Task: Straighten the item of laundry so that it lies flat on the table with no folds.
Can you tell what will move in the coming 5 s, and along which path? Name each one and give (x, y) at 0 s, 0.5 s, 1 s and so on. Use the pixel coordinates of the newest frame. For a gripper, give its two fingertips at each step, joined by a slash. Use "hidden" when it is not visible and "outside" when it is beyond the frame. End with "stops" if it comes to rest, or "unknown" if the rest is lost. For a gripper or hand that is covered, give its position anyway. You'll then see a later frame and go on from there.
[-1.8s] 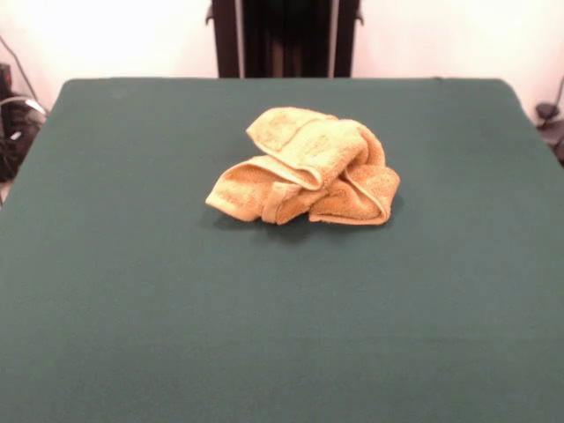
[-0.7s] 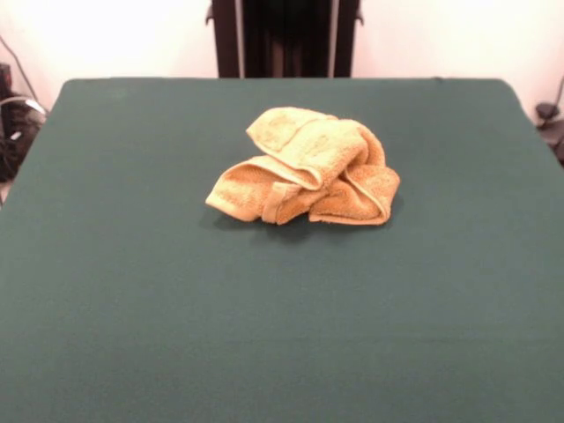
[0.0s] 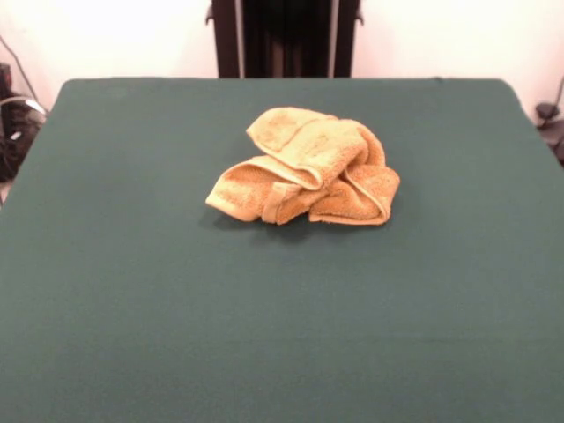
gripper: outside (248, 37)/(213, 31) (265, 46)/(234, 43) (286, 60)/(258, 59) (295, 50)/(268, 50) (296, 46)/(269, 45) (291, 50)/(263, 49) (284, 46)/(255, 45) (266, 51)/(236, 49) (256, 64)/(225, 61) (255, 65)/(224, 63)

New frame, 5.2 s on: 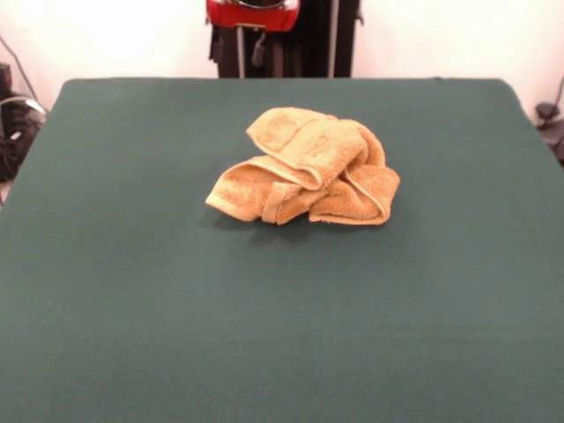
gripper: (256, 66)/(225, 63) (269, 48)/(238, 45) (260, 60)/(227, 57) (252, 72)/(218, 68) (246, 95)/(211, 91) (210, 150)/(164, 136) (219, 81)/(163, 55) (171, 109)/(130, 97) (214, 68)/(181, 62) (270, 137)/(238, 143) (332, 135)/(307, 152)

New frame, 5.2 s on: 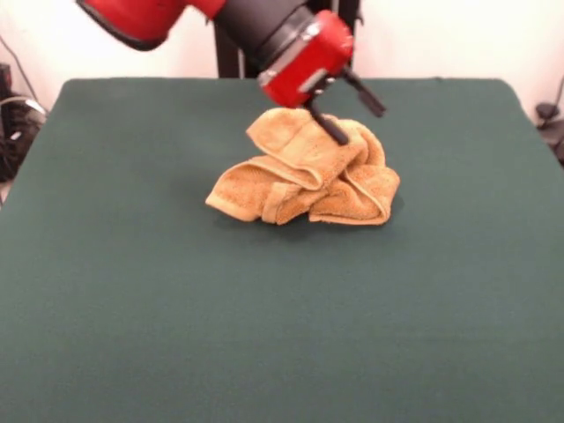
gripper: (376, 117)/(349, 139) (369, 125)/(343, 136) (288, 68)/(265, 65) (243, 77)/(203, 71) (232, 143)/(193, 146) (343, 108)/(310, 110) (342, 82)/(309, 83) (303, 85)/(268, 85) (295, 86)/(260, 85) stops

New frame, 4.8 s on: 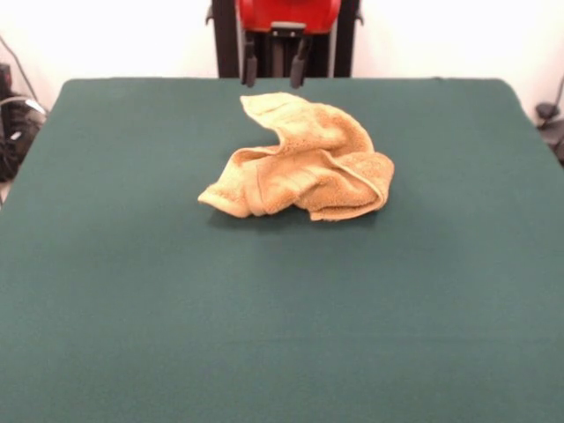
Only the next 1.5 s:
gripper: (294, 87)/(259, 86) (293, 88)/(258, 87) (293, 94)/(258, 93) (294, 110)/(261, 110)

